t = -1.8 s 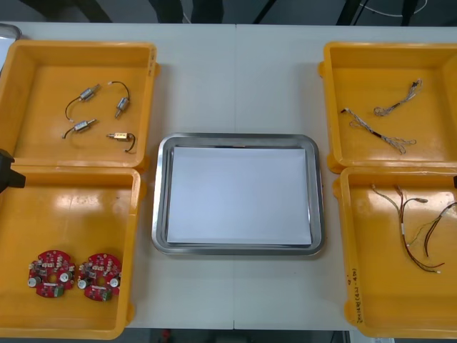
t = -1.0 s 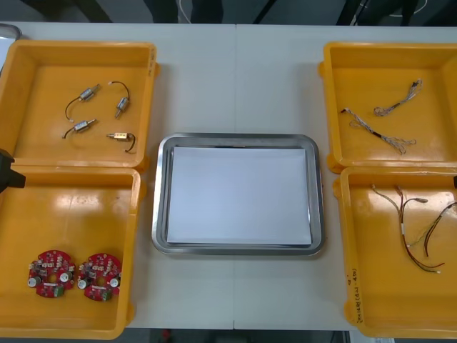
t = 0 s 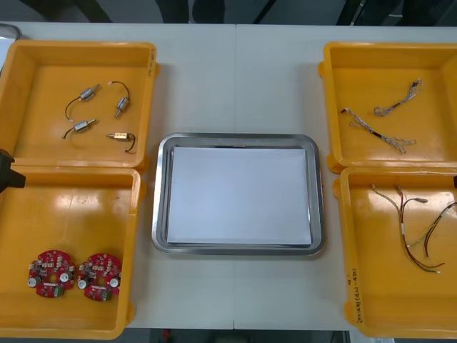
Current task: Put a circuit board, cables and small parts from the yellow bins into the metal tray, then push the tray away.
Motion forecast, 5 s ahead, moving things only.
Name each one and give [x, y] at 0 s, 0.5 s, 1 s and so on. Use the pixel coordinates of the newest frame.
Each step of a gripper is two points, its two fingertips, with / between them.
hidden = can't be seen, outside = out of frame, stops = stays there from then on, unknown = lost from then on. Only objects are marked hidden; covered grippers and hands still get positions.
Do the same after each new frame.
robot's left gripper: [21, 184]/outside [21, 184]/outside [21, 184]/outside [21, 184]/outside [22, 187]/outside [19, 211]/outside [19, 228]/outside [17, 238]/outside [29, 251]/[2, 255] [35, 266]/[9, 270] [46, 274]/[22, 278]
robot's right gripper: [455, 184]/outside [455, 184]/outside [455, 184]/outside [455, 184]/outside [455, 184]/outside [451, 185]/outside [455, 209]/outside outside [452, 223]/outside [442, 211]/outside [434, 211]/[454, 227]

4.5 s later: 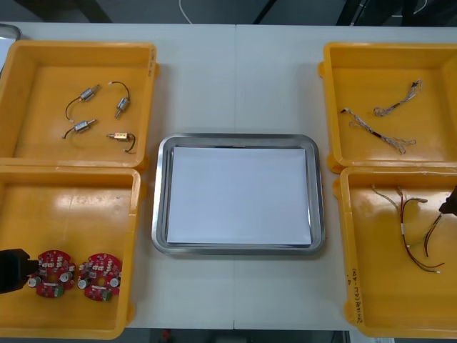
red circuit board: [52, 274] [52, 274] [52, 274] [52, 274] [42, 273] [34, 247] [46, 212] [88, 186] [135, 185] [176, 195] [195, 208]
multicolored cable harness: [438, 223] [438, 223] [438, 223] [438, 223] [438, 223] [438, 223] [439, 222] [448, 225] [454, 229] [455, 232] [452, 204]
robot's left gripper: [35, 266]/[9, 270] [46, 274]/[22, 278] [48, 281]/[25, 285] [39, 281]/[32, 282] [29, 285]/[22, 287] [18, 258]/[9, 259] [21, 217]/[12, 217] [73, 189]/[65, 188] [131, 188]/[123, 187] [176, 198]/[168, 198] [184, 216]/[177, 215]
robot's right gripper: [442, 211]/outside [434, 211]/[454, 227] [435, 210]/[456, 226] [434, 212]/[453, 228] [426, 215]/[445, 230] [426, 212]/[445, 227] [434, 219]/[435, 220] [451, 219]/[451, 219] outside outside [456, 180]/[456, 180]

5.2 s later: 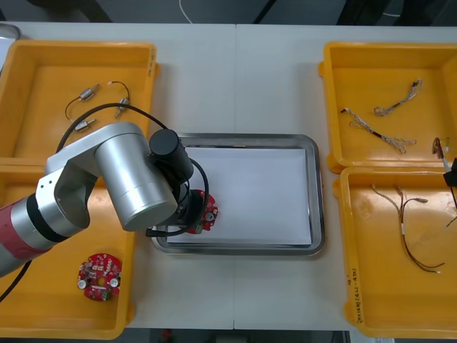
multicolored cable harness: [449, 179] [436, 184] [440, 181] [441, 180] [426, 179] [371, 170] [315, 164] [287, 177] [279, 193] [278, 207] [277, 210]
robot's left gripper: [185, 216]/[178, 216] [195, 216]/[173, 215] [192, 214]/[167, 213] [168, 185]/[142, 188] [118, 146]/[92, 152] [83, 125]/[57, 128] [79, 113]/[55, 110] [75, 114]/[55, 107] [83, 120]/[65, 112] [91, 131]/[73, 122] [92, 133]/[78, 126]
robot's right gripper: [447, 180]/[447, 180] [434, 186]/[434, 186] [439, 184]/[439, 184] [441, 182]/[441, 182] [428, 179]/[428, 178] [369, 168]/[369, 168] [312, 166]/[312, 165] [293, 178]/[293, 177] [286, 192]/[286, 192] [277, 205]/[277, 205] [276, 217]/[276, 216]

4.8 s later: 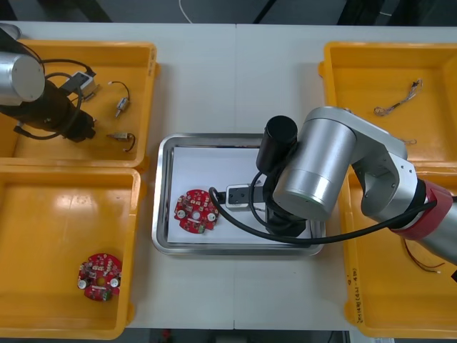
small metal solenoid with wire: [81, 127] [80, 130] [74, 125] [63, 113] [83, 110] [117, 111] [160, 136] [178, 154] [179, 163] [178, 169] [178, 169]
robot's left gripper: [94, 136]/[77, 127] [89, 131]/[84, 128] [83, 130]/[78, 128] [67, 118]/[62, 115] [74, 106]/[67, 105] [117, 113]/[110, 112] [168, 139]/[161, 138] [181, 157]/[175, 157] [185, 167]/[179, 166] [197, 166]/[175, 164] [188, 157]/[165, 156]
robot's right gripper: [275, 213]/[275, 212] [272, 223]/[272, 213] [273, 230]/[273, 206] [285, 208]/[288, 183] [294, 154]/[303, 129] [345, 114]/[360, 92] [406, 87]/[428, 70] [436, 92]/outside [437, 109]/outside [433, 96]/outside [418, 81]/[444, 82]

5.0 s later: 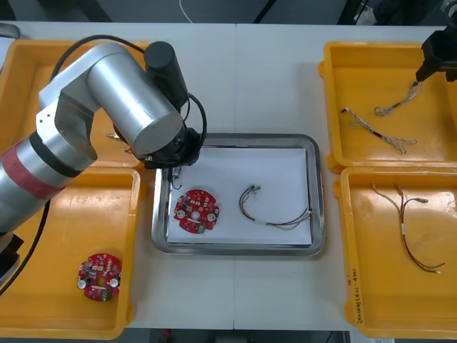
small metal solenoid with wire: hidden hidden [84, 96] [84, 96] [84, 96] [84, 96] [84, 96] [84, 96] [85, 99] [86, 98] [89, 83]
white wire bundle: [401, 100] [401, 100] [401, 100] [401, 100] [401, 100] [401, 100] [401, 100] [401, 100] [399, 102] [403, 99] [424, 74]
robot's left gripper: [190, 159]/[167, 158] [155, 134]/[130, 137] [110, 120]/[85, 117] [100, 110]/[78, 105] [96, 102]/[76, 97] [93, 90]/[75, 81] [103, 94]/[85, 86] [103, 95]/[87, 85] [101, 101]/[84, 92] [96, 98]/[92, 96] [98, 85]/[94, 82]
robot's right gripper: [419, 82]/[444, 83] [414, 73]/[438, 80] [401, 79]/[420, 93] [393, 85]/[407, 102] [389, 94]/[401, 112] [381, 102]/[392, 119] [382, 103]/[392, 120] [382, 109]/[393, 126] [388, 119]/[388, 119] [397, 114]/[397, 114] [423, 96]/[423, 96]

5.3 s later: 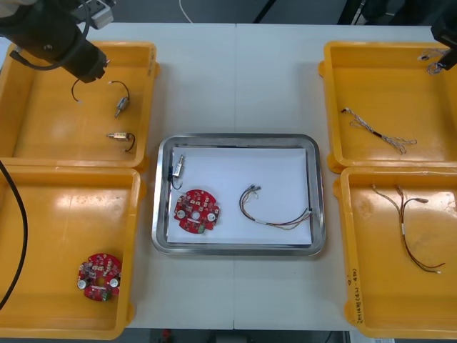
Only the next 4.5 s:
small metal solenoid with wire: [91, 74] [99, 75] [99, 85] [100, 87] [99, 89] [98, 91] [96, 93] [96, 94] [97, 96] [97, 98]
white wire bundle: [436, 59] [410, 28] [351, 66] [312, 107] [291, 132] [278, 147] [265, 163] [262, 166] stops
robot's left gripper: [101, 76]/[96, 73] [106, 75]/[100, 72] [106, 84]/[101, 81] [105, 88]/[99, 86] [104, 90]/[98, 88] [104, 90]/[97, 88] [102, 93]/[96, 90] [101, 97]/[94, 95] stops
robot's right gripper: [441, 70]/[441, 70] [416, 39]/[416, 39] [361, 78]/[361, 78] [326, 121]/[326, 121] [304, 141]/[304, 140] [270, 155]/[270, 155] [278, 158]/[278, 158] [282, 165]/[282, 164] [282, 179]/[283, 157] [290, 177]/[291, 155]

